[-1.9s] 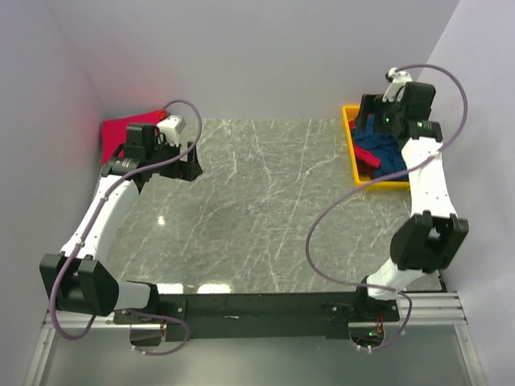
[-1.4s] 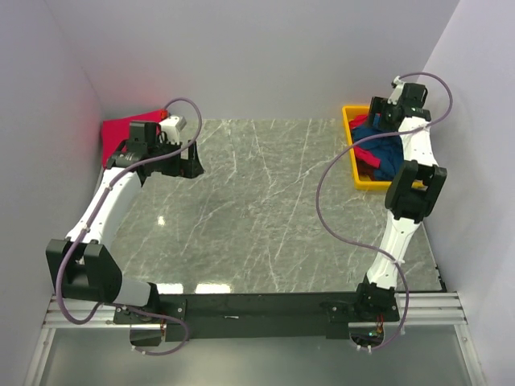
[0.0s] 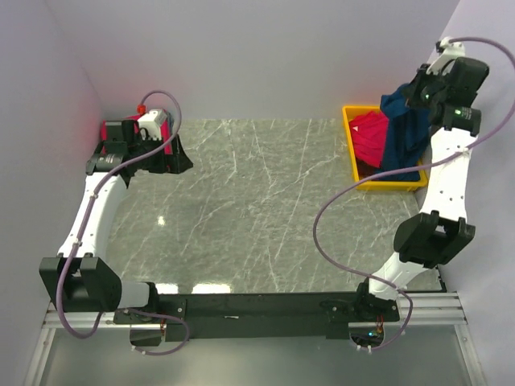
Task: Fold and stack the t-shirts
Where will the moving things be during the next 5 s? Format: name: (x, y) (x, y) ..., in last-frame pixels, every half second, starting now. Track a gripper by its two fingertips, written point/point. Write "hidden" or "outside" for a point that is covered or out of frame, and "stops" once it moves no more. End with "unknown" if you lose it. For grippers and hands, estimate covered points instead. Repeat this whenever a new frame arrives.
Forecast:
blue t-shirt: (406, 133) (351, 123) (265, 159) (224, 220) (215, 234) (215, 234) (215, 234) (214, 233) (213, 231) (205, 215) (203, 214)
robot's left gripper: (169, 163)/(191, 164) (154, 161)/(177, 161) (151, 164)/(173, 163) (158, 175)/(178, 179) (172, 230)/(185, 241) (177, 222)/(190, 233) (260, 192)/(269, 211) (267, 211)/(271, 220) (253, 156)/(253, 156) (174, 104)/(174, 104) (166, 105)/(166, 105)
robot's right gripper: (403, 90)/(403, 90) (354, 64)/(354, 64) (280, 103)/(280, 103) (250, 182)/(263, 164) (259, 208)/(272, 201) (265, 205)/(279, 201) (302, 187)/(315, 191) (322, 182)/(334, 189) (320, 182)/(332, 190) (289, 196)/(301, 199) (241, 223)/(245, 220)

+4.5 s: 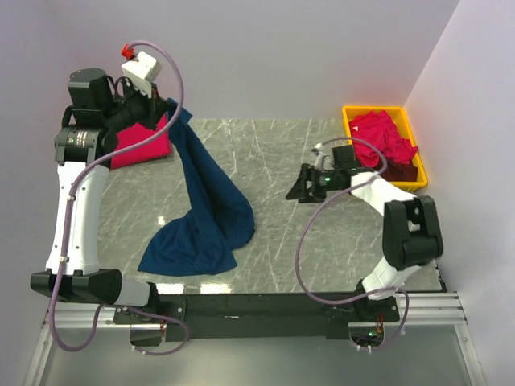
blue t-shirt: (204, 214) (203, 214) (201, 213) (195, 212) (197, 205) (230, 147) (241, 137) (248, 133) (232, 62) (239, 115) (243, 158)
robot's left gripper: (172, 104)/(172, 104) (166, 105)/(166, 105) (162, 102)/(162, 102) (155, 100)/(155, 100) (135, 99)/(135, 99) (121, 77)/(121, 77) (106, 94)/(106, 94) (127, 79)/(127, 79) (106, 9)/(106, 9) (142, 116)/(142, 116) (158, 192)/(158, 192)
robot's right gripper: (286, 197)/(297, 201) (238, 225)/(242, 222) (221, 248)/(229, 241) (217, 249)/(219, 247) (258, 199)/(258, 199) (331, 97)/(331, 97) (358, 98)/(358, 98) (335, 79)/(335, 79) (348, 9)/(348, 9) (326, 99)/(326, 99) (325, 168)/(325, 168)

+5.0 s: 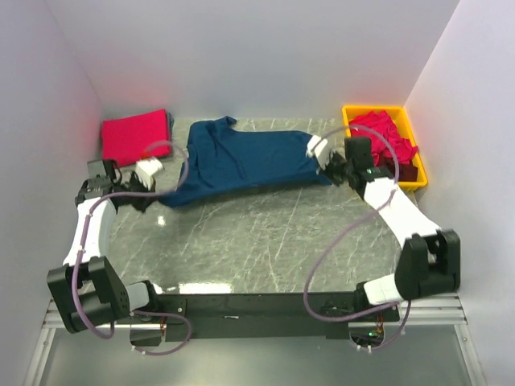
blue t-shirt: (243, 161) (246, 188) (246, 188) (246, 188) (243, 190) (241, 191) stops
robot's left gripper: (159, 198)/(159, 198) (157, 224)/(161, 241) (177, 215)/(180, 219) (184, 222)/(187, 225) (159, 241)/(161, 245) (174, 228)/(177, 243) (193, 234)/(196, 246) (192, 245)/(192, 245) (179, 258)/(179, 258) (172, 227)/(174, 233) (175, 202)/(177, 204)
robot's right gripper: (326, 173)/(326, 173) (334, 226)/(340, 205) (322, 208)/(325, 205) (325, 218)/(327, 216) (326, 217)/(329, 215) (325, 220)/(329, 218) (325, 218)/(328, 216) (325, 219)/(328, 217) (326, 219)/(329, 217) (327, 219)/(331, 217) (328, 213)/(332, 211)

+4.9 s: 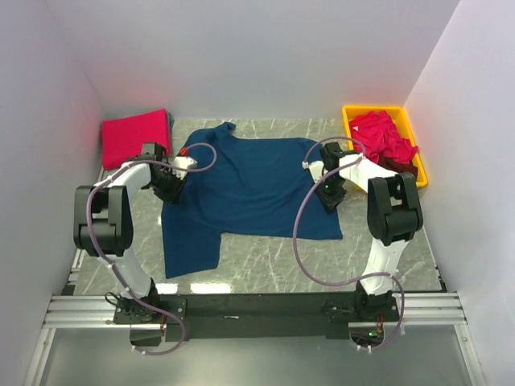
blue t-shirt: (241, 194) (241, 199) (241, 211) (242, 213) (242, 223) (243, 231) (243, 231) (243, 231) (242, 228) (243, 230) (244, 232)
robot's left gripper: (175, 201)/(178, 203) (168, 225)/(170, 226) (173, 192)/(177, 195) (178, 194)/(181, 196) (170, 236)/(171, 237) (176, 166)/(183, 169) (194, 171)/(204, 174) (204, 173)/(206, 174) (194, 162)/(194, 162) (194, 211)/(198, 222) (176, 194)/(185, 202)
robot's right gripper: (328, 212)/(331, 210) (333, 223)/(336, 221) (321, 188)/(325, 186) (314, 187)/(317, 185) (328, 218)/(329, 217) (319, 178)/(324, 176) (320, 183)/(327, 179) (323, 189)/(334, 184) (329, 185)/(329, 185) stops

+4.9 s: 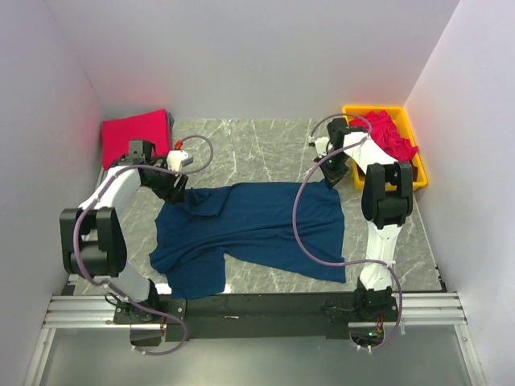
robot's left gripper: (175, 191)/(185, 200) (168, 197)/(178, 200) (174, 208)/(183, 205) (175, 210)/(185, 206) (175, 210)/(184, 205) (174, 208)/(184, 204) (174, 210)/(184, 205) (175, 208)/(183, 205) (186, 210)/(190, 209) (199, 216)/(208, 214) (206, 216)/(211, 215)
robot's right gripper: (330, 188)/(330, 188) (294, 185)/(300, 181) (220, 213)/(230, 207) (207, 217)/(218, 215) (229, 213)/(229, 213) (208, 213)/(222, 214) (208, 214)/(214, 215) (238, 203)/(238, 203) (236, 210)/(236, 210) stops

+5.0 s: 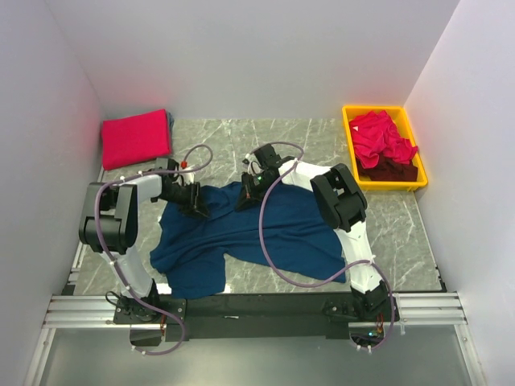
blue t-shirt: (244, 232) (237, 233) (237, 233) (237, 233) (237, 233) (237, 233) (236, 233) (234, 229) (232, 224) (235, 220) (235, 220)
robot's left gripper: (206, 216)/(209, 216) (183, 215)/(189, 213) (189, 207)/(196, 209) (191, 215)/(199, 220) (195, 216)/(195, 216) (192, 206)/(195, 208) (194, 209)/(194, 209) (191, 163)/(191, 163) (197, 138)/(197, 138) (178, 140)/(189, 140) (192, 156)/(201, 154)
robot's right gripper: (236, 210)/(236, 210) (235, 209)/(235, 209) (231, 207)/(231, 207) (230, 204)/(230, 204) (231, 203)/(231, 203) (230, 202)/(230, 202) (230, 201)/(230, 201) (266, 179)/(272, 182) (312, 191)/(315, 190) (318, 179)/(323, 178) (314, 173)/(319, 172)

